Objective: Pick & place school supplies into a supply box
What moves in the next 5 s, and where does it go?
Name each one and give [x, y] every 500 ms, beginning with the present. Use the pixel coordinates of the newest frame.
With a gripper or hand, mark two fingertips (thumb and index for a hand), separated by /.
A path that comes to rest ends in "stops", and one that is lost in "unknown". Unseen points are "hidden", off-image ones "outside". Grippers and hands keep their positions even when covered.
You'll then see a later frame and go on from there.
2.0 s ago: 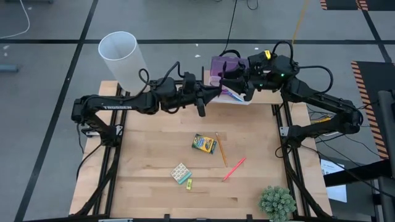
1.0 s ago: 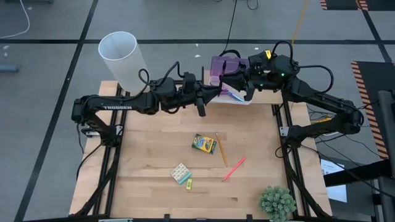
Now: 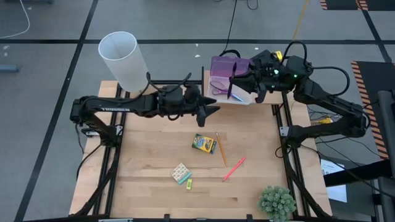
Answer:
dark purple pen: [231, 81] [231, 80] [226, 81] [227, 82] [229, 83] [231, 85] [232, 87] [233, 89] stops
robot's left gripper: [216, 101]/[220, 107] [208, 103]/[212, 110] [207, 104]/[211, 110] [207, 104]/[211, 110] [207, 104]/[211, 110] [207, 104]/[211, 110] [207, 104]/[211, 110] [207, 104]/[211, 110] [207, 104]/[211, 110] [207, 106]/[211, 112] [206, 115]/[211, 120]
robot's right gripper: [230, 79]/[230, 78] [229, 77]/[229, 76] [224, 82]/[224, 80] [224, 84]/[225, 82] [227, 84]/[227, 83] [229, 87]/[230, 86] [231, 91]/[232, 90] [231, 91]/[233, 88] [233, 88]/[237, 82] [247, 85]/[252, 79] [257, 97]/[261, 91]

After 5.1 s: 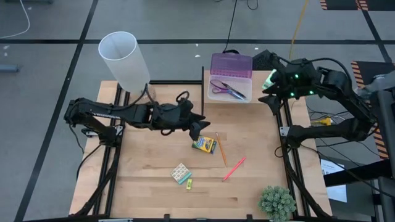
robot's left gripper: [206, 117]/[210, 123] [203, 126]/[208, 132] [199, 138]/[203, 146] [196, 146]/[200, 154] [196, 145]/[200, 153] [195, 143]/[199, 151] [195, 142]/[199, 151] [195, 140]/[200, 148] stops
robot's right gripper: [259, 100]/[262, 93] [260, 116]/[262, 110] [252, 142]/[253, 133] [245, 163]/[244, 152] [246, 165]/[242, 156] [241, 167]/[237, 158] [244, 166]/[238, 159] [244, 165]/[239, 159] [244, 164]/[241, 160] stops

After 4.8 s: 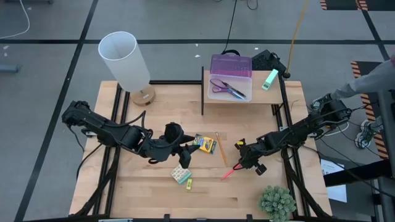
pink pen: [233, 170] [233, 168] [231, 165] [232, 160] [231, 156] [231, 154] [231, 155] [230, 153] [230, 154] [229, 156] [226, 156]
hand on the left: [392, 59]/[393, 64] [385, 57]/[387, 62] [379, 46]/[381, 51] outside outside [357, 2]/[356, 7] outside outside outside outside outside
hand on the right: outside outside outside outside outside outside outside [378, 47]/[381, 54] [342, 25]/[344, 32] [291, 6]/[291, 14] [270, 15]/[272, 21]
robot's left gripper: [196, 138]/[201, 146] [196, 138]/[201, 146] [196, 139]/[201, 147] [196, 141]/[201, 149] [200, 138]/[205, 152] [211, 139]/[212, 154] [219, 146]/[219, 160] [220, 147]/[221, 154] [220, 152]/[220, 154] [220, 156]/[220, 158] [214, 157]/[214, 158]
robot's right gripper: [242, 164]/[241, 163] [241, 164]/[241, 163] [240, 163]/[240, 162] [241, 160]/[241, 159] [244, 158]/[244, 157] [245, 159]/[245, 158] [242, 157]/[243, 156] [241, 156]/[241, 155] [240, 156]/[240, 155] [237, 155]/[237, 154] [231, 150]/[229, 143]

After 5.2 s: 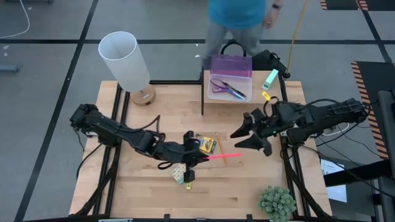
pink pen: [224, 156] [218, 141] [217, 123] [227, 117] [233, 113] [239, 112] [240, 113] [239, 116] [237, 119] [236, 120] [232, 130]
hand on the left: outside [181, 39]/[178, 45] [208, 61]/[206, 66] [201, 75]/[199, 80] outside outside outside outside outside outside outside
hand on the right: [264, 23]/[267, 28] [238, 42]/[242, 48] [254, 64]/[260, 67] [254, 69]/[262, 71] stops
robot's left gripper: [210, 157]/[210, 159] [204, 149]/[204, 150] [205, 135]/[205, 136] [216, 129]/[216, 131] [225, 126]/[225, 127] [231, 126]/[231, 127] [232, 126]/[232, 127] [234, 127]/[234, 133] [230, 142]/[231, 154] [210, 132]/[212, 143] [208, 115]/[210, 128]
robot's right gripper: [235, 145]/[231, 137] [238, 138]/[234, 130] [236, 133]/[232, 124] [234, 126]/[231, 117] [234, 126]/[230, 117] [233, 124]/[231, 115] [232, 120]/[231, 119] [231, 121]/[231, 121] [233, 121]/[232, 120] [231, 123]/[231, 123] [227, 128]/[227, 127]

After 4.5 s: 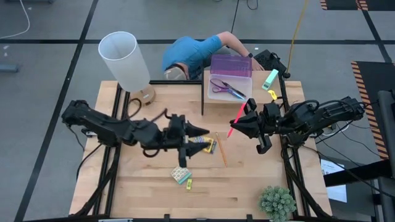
pink pen: [236, 120] [232, 130] [230, 139] [234, 146] stops
robot's left gripper: [210, 132]/[212, 143] [208, 115]/[210, 128] [216, 119]/[217, 131] [225, 133]/[226, 144] [227, 135]/[228, 143] [227, 138]/[228, 142] stops
robot's right gripper: [231, 123]/[231, 123] [227, 128]/[227, 127] [228, 144]/[228, 143] [233, 150]/[233, 149] [234, 151]/[234, 150] [234, 151]/[234, 150] [234, 151]/[234, 150] [234, 150]/[234, 150] [234, 150]/[234, 149] [234, 150]/[234, 148] [234, 147]/[234, 137]

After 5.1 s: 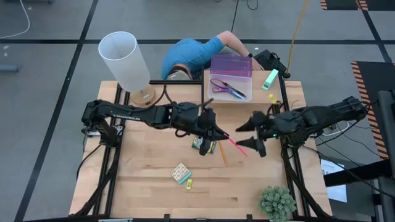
pink pen: [236, 145] [237, 103] [237, 76] [236, 76] [235, 80] [233, 84] [235, 91] stops
robot's left gripper: [229, 136]/[229, 137] [231, 98]/[231, 99] [224, 66]/[224, 66] [224, 67]/[225, 68] [225, 75]/[226, 75] [225, 80]/[225, 80] [222, 83]/[226, 84] [221, 82]/[225, 83] [203, 88]/[205, 90] [201, 110]/[204, 112] [198, 120]/[200, 122]
robot's right gripper: [236, 142]/[236, 131] [257, 110]/[258, 99] [261, 100]/[265, 88] [262, 97]/[267, 86] [262, 97]/[267, 86] [262, 97]/[267, 86] [262, 97]/[267, 86] [261, 99]/[266, 88] [246, 93]/[253, 85] [229, 87]/[233, 85] [228, 87]/[229, 87]

